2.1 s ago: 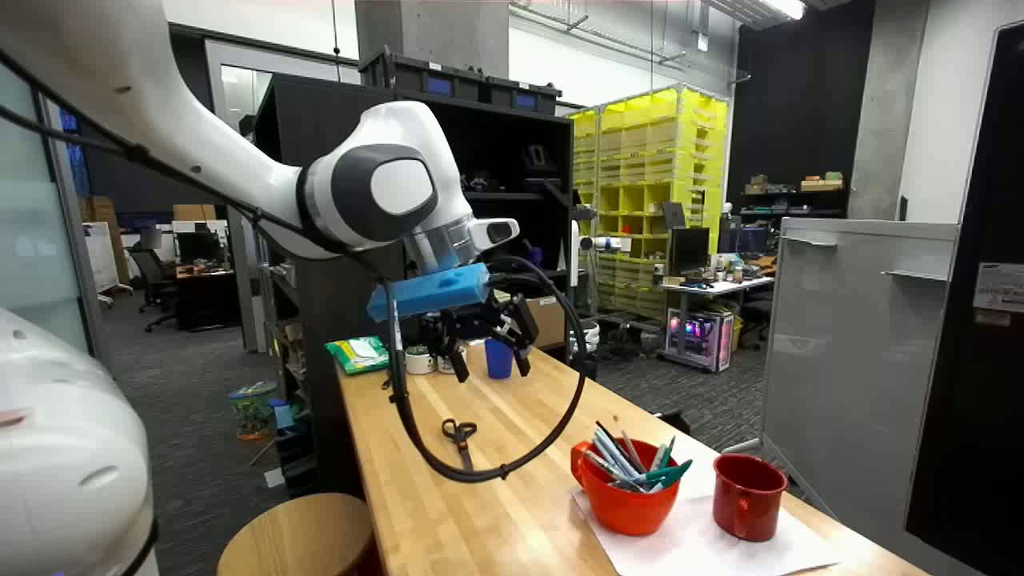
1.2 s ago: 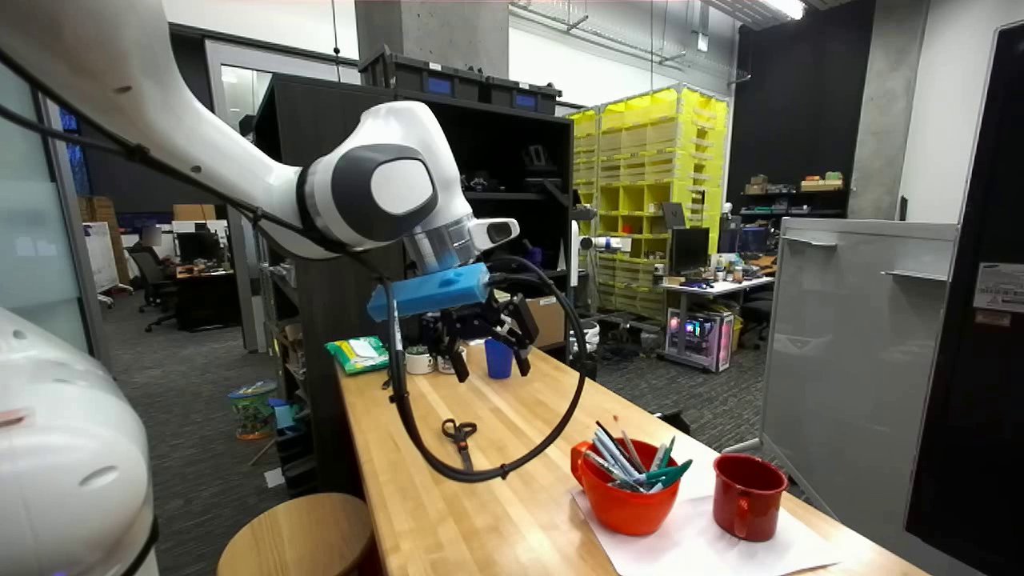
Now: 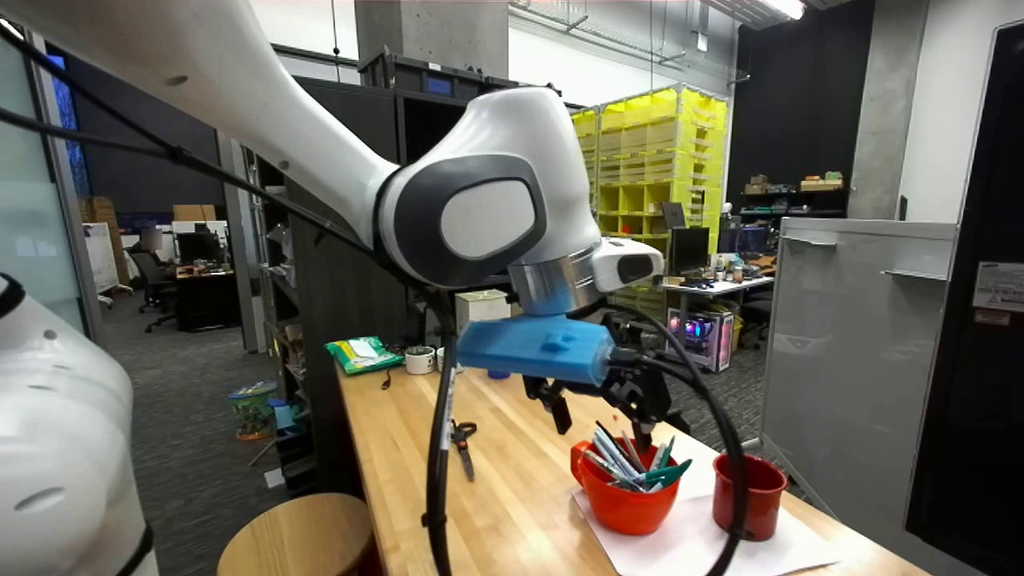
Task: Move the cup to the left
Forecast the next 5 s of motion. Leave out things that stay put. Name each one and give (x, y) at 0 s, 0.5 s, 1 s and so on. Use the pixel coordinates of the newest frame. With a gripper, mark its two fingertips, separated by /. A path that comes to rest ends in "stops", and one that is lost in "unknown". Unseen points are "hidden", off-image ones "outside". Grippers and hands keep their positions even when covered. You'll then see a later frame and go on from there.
gripper: (644, 450)/(570, 433) (685, 462)/(603, 445) (692, 471)/(609, 451) (749, 525)/(653, 485) outside/(719, 527) outside/(778, 550) outside outside/(804, 572) outside/(808, 574) outside outside/(730, 574)

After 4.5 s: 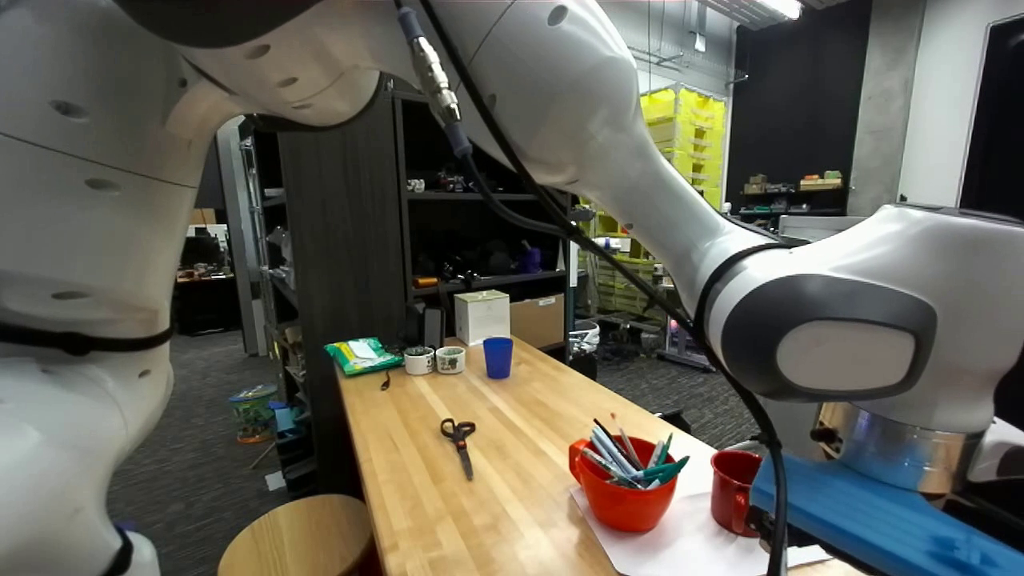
grey cup: hidden hidden hidden hidden hidden hidden (729, 442) (623, 349) (576, 328) (552, 333) (522, 342)
gripper: outside outside/(728, 574) outside outside outside outside (702, 428)/(695, 429) (594, 332)/(589, 333) (548, 322)/(545, 323) (541, 329)/(538, 330) (511, 337)/(507, 338)

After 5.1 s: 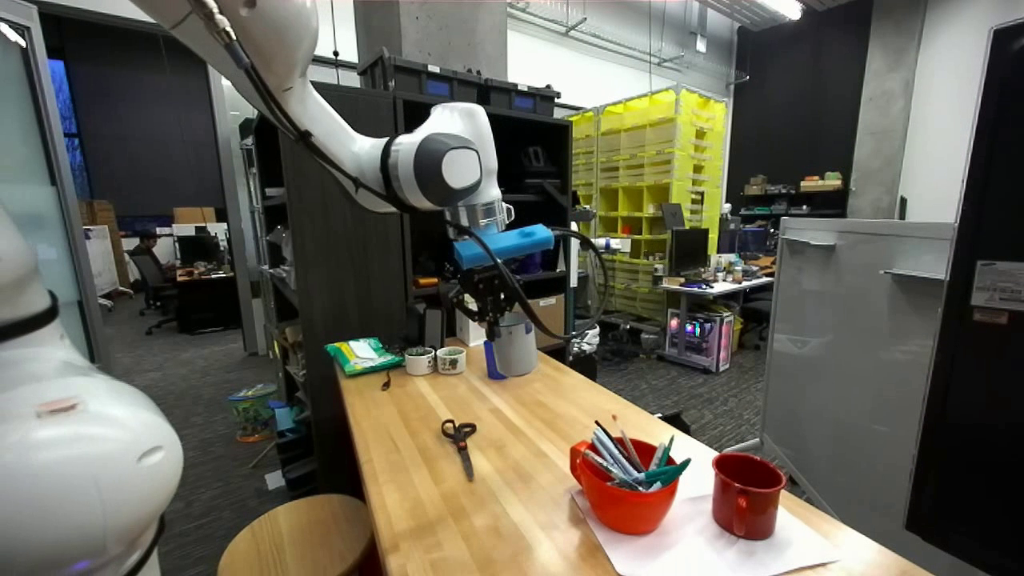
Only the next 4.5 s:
grey cup: (514, 344) (469, 355) (453, 355) (449, 353) (445, 353) (440, 365) stops
gripper: (498, 340)/(494, 341) (453, 352)/(450, 353) (439, 351)/(436, 352) (437, 344)/(434, 345) (434, 344)/(432, 345) (429, 360)/(427, 361) (437, 352)/(422, 356) (452, 333)/(422, 341) (483, 306)/(446, 313) (520, 318)/(478, 320)

